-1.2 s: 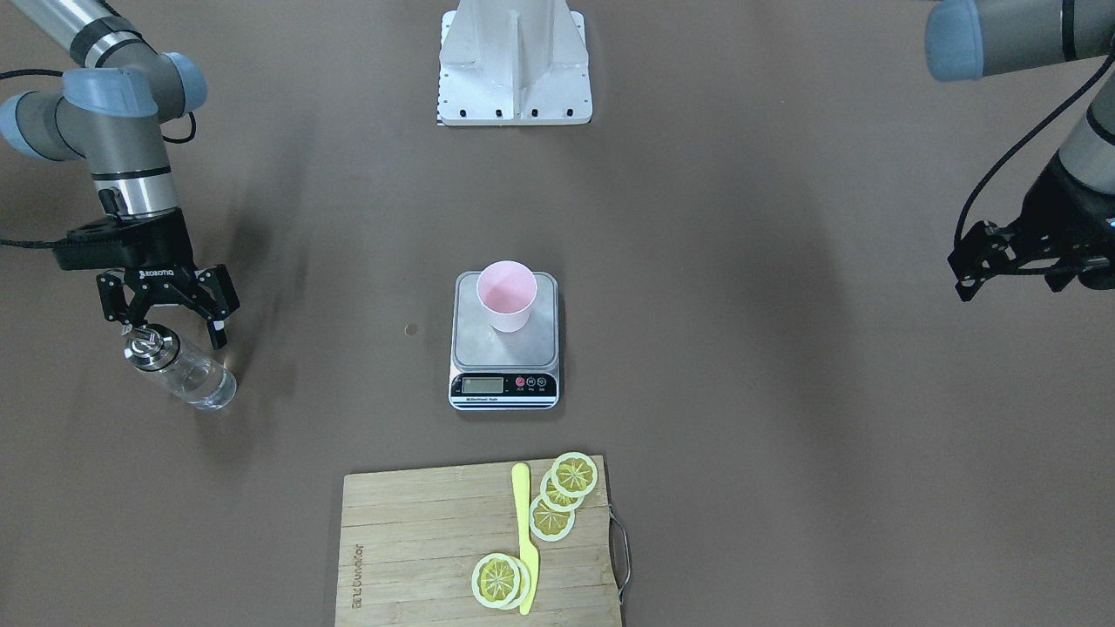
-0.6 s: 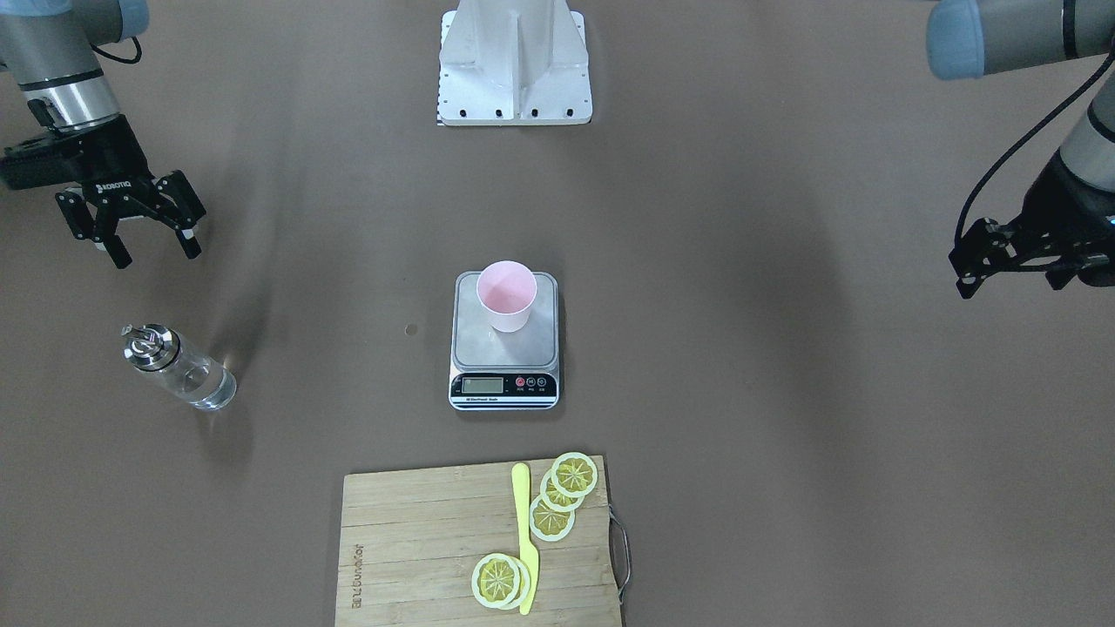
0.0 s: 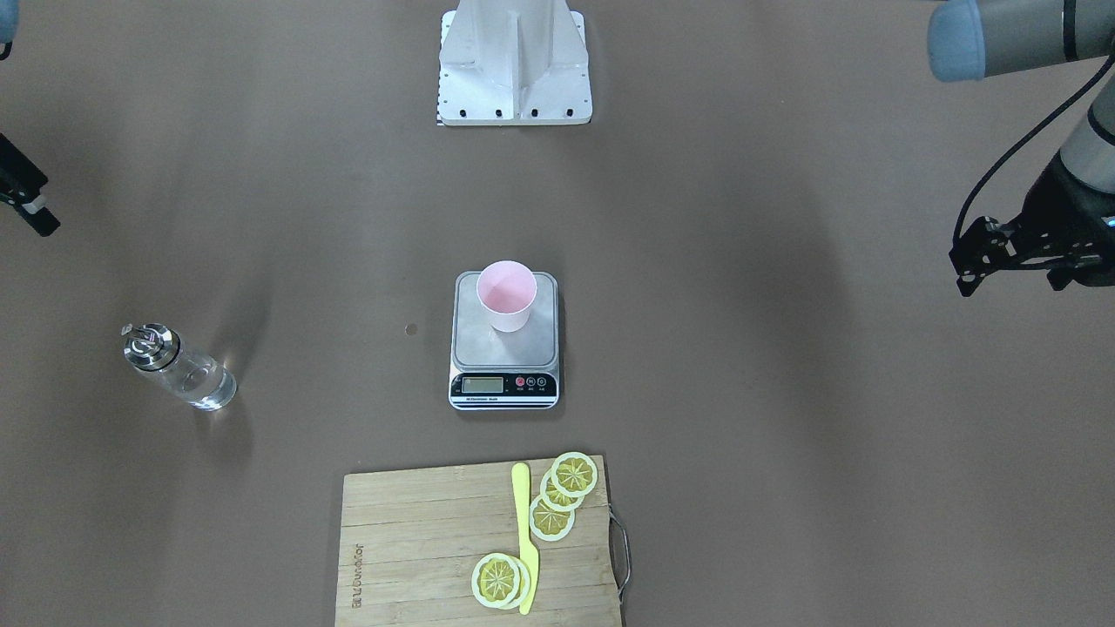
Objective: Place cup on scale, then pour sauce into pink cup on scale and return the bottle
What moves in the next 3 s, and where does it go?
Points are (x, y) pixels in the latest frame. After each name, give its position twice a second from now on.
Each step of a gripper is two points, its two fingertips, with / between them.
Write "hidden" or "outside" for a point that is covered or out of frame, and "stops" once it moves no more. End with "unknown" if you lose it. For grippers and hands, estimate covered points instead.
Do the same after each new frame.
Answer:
robot's left gripper: (1050, 286)/(965, 290) (1053, 292)/(967, 295) outside/(1092, 316) outside outside outside outside
robot's right gripper: (50, 230)/outside outside outside outside outside outside outside

